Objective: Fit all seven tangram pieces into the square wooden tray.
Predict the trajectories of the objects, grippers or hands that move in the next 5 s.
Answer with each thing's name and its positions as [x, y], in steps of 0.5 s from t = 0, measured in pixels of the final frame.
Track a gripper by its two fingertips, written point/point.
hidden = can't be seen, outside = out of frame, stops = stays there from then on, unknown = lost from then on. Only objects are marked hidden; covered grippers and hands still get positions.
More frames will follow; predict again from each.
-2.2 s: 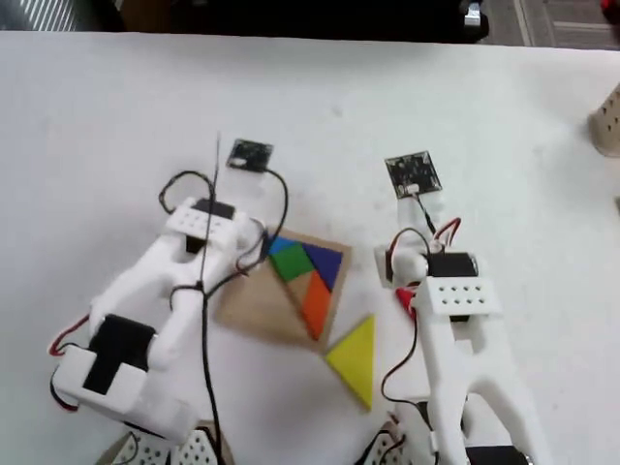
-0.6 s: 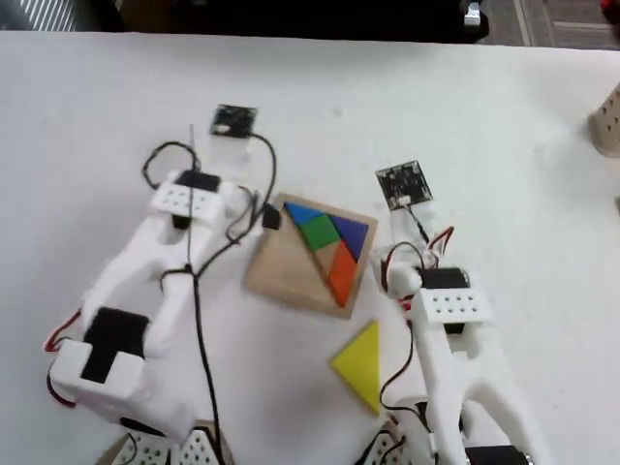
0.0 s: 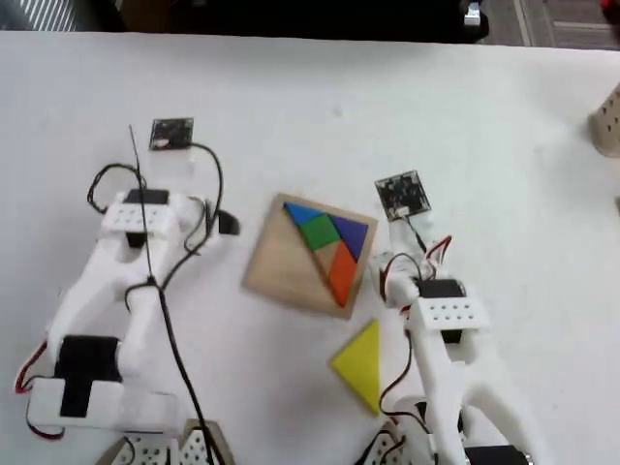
left gripper: [174, 228]/[236, 226] [155, 240]/[217, 237] [151, 257]/[214, 256] [144, 264]/[206, 260] [138, 271]/[199, 264] [138, 270]/[199, 261] [138, 271]/[200, 264] [138, 271]/[200, 264] [139, 272]/[201, 265] [142, 273]/[204, 268] [146, 267]/[186, 263]
right gripper: [383, 283]/[424, 270] [397, 291]/[430, 277] [399, 292]/[432, 278] [403, 297]/[437, 285] [407, 302]/[442, 292] [411, 310]/[445, 303] [420, 309]/[455, 306] [420, 309]/[456, 305] [396, 295]/[432, 287] [350, 269]/[383, 255] [299, 254]/[329, 238]

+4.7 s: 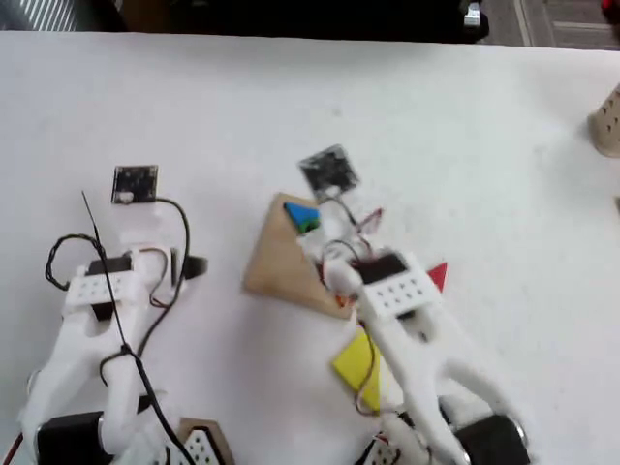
square wooden tray: [310, 256] [310, 256] [310, 256] [337, 242] [351, 233] stops
large yellow triangle: [362, 365] [362, 365] [362, 365] [362, 365] [362, 365] [363, 365] [364, 364] [352, 350] [354, 339] hidden hidden
small blue triangle: [302, 212] hidden [302, 212] [337, 198] [356, 190] [361, 189] stops
green square: [319, 232] hidden [319, 232] [348, 220] [364, 213] stops
purple triangle: hidden hidden [353, 233] [378, 229] [393, 226] stops
orange parallelogram: [342, 273] hidden [342, 273] [360, 263] [370, 257] stops
left gripper: [144, 271]/[205, 265] [147, 264]/[172, 262] [136, 262]/[153, 258] stops
right gripper: [313, 250]/[346, 236] [290, 257]/[318, 238] [267, 308]/[287, 286] [286, 280]/[307, 258] [315, 298]/[338, 272] [349, 351]/[372, 318] [366, 388]/[378, 348] [350, 369]/[369, 334] [339, 361]/[362, 325] [336, 367]/[357, 332] [356, 359]/[381, 325]

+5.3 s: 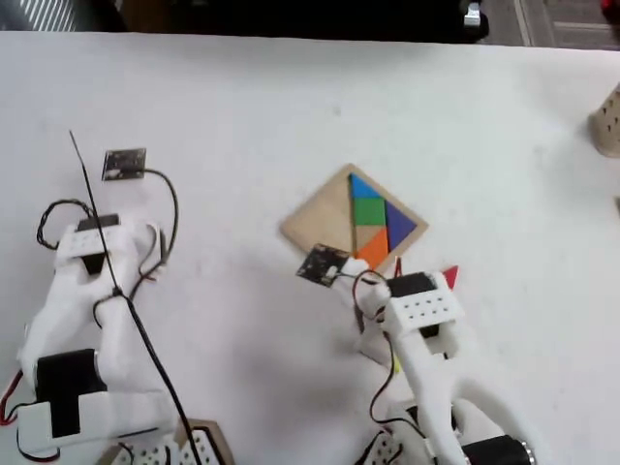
large yellow triangle: [398, 330] [406, 311] hidden hidden hidden hidden hidden hidden [411, 301] [412, 300] [411, 288]
large red triangle: [434, 295] [467, 291] [480, 289] [480, 289] [480, 289] [480, 289] [480, 289] [480, 289] [480, 289] hidden hidden
right gripper: [371, 352]/[399, 319] [406, 339]/[435, 310] [408, 336]/[439, 307] [389, 339]/[421, 309] [370, 341]/[404, 312] [369, 335]/[405, 306] [371, 326]/[409, 297] [377, 322]/[415, 293] [384, 319]/[421, 291] [398, 311]/[433, 286] [394, 293]/[426, 271]

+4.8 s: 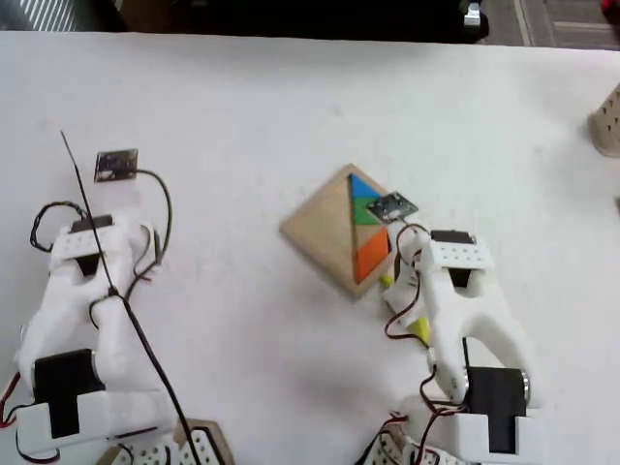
large yellow triangle: [412, 300] [409, 269] [384, 251] [360, 232] [335, 213] stops
left gripper: [130, 264]/[147, 260] [130, 264]/[147, 260] [129, 264]/[147, 260] [129, 264]/[147, 260] [129, 264]/[146, 260] [130, 264]/[148, 260] [143, 262]/[160, 260] [191, 257]/[207, 260] [256, 251]/[271, 258] [309, 249]/[322, 256] [305, 238]/[318, 243]
right gripper: [398, 311]/[431, 287] [387, 266]/[419, 247] [364, 246]/[397, 231] [341, 226]/[375, 214] [319, 205]/[353, 198] [398, 233]/[440, 229] [445, 255]/[492, 259] [455, 277]/[504, 284] [456, 287]/[504, 292] stops

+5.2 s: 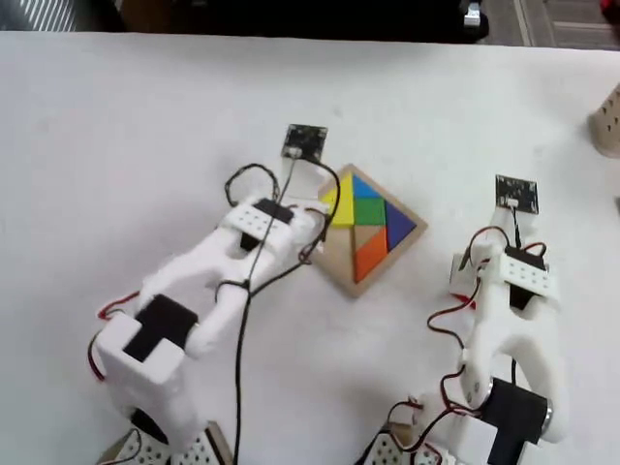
square wooden tray: [354, 231] [353, 231] [351, 232] [344, 247] [336, 266] stops
large yellow triangle: [336, 208] [335, 208] [333, 211] [322, 233] [310, 259] stops
small blue triangle: [361, 189] [361, 189] [358, 191] [340, 207] [321, 226] stops
green square: [369, 211] [369, 211] [366, 213] [353, 226] [343, 242] stops
purple triangle: [397, 226] [397, 226] [394, 225] [384, 231] [375, 240] stops
orange parallelogram: [371, 255] [370, 255] [370, 257] [370, 268] [371, 281] stops
left gripper: [294, 230]/[307, 234] [289, 228]/[301, 232] [301, 245]/[313, 251] [317, 269]/[329, 276] [309, 282]/[321, 289] [269, 262]/[282, 267] [229, 242]/[242, 246] [208, 224]/[222, 226] [201, 209]/[215, 210] stops
right gripper: [456, 286]/[504, 291] [456, 286]/[504, 291] [456, 286]/[503, 291] [455, 286]/[503, 291] [455, 286]/[502, 290] [454, 285]/[501, 290] [453, 285]/[500, 290] [456, 278]/[503, 283] [459, 272]/[505, 277] [449, 284]/[495, 285] [450, 280]/[493, 280]

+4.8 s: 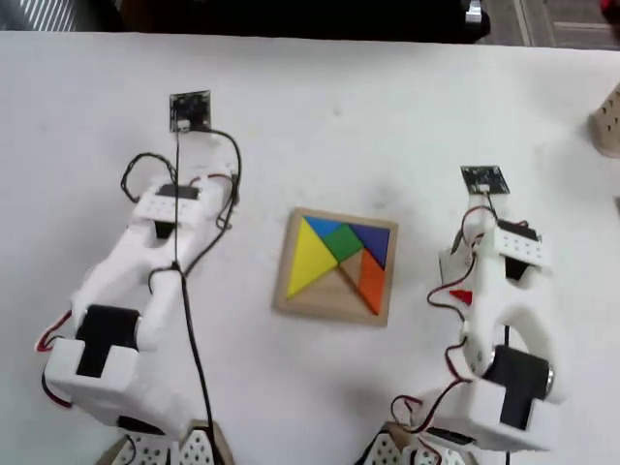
large red triangle: [480, 289] [480, 289] [473, 279] [459, 263] [429, 261] [373, 279] [339, 291] [335, 294] stops
left gripper: [201, 209]/[215, 210] [201, 209]/[215, 210] [199, 209]/[212, 209] [194, 208]/[208, 208] [192, 207]/[205, 207] [192, 207]/[205, 207] [192, 207]/[206, 207] [198, 213]/[212, 214] [229, 249]/[242, 253] [271, 294]/[283, 301] [293, 263]/[305, 268]
right gripper: [447, 281]/[493, 281] [454, 279]/[493, 280] [449, 280]/[485, 276] [435, 282]/[471, 271] [405, 288]/[438, 270] [352, 299]/[379, 275] [331, 302]/[358, 273] [380, 291]/[414, 269] [410, 304]/[448, 293] stops

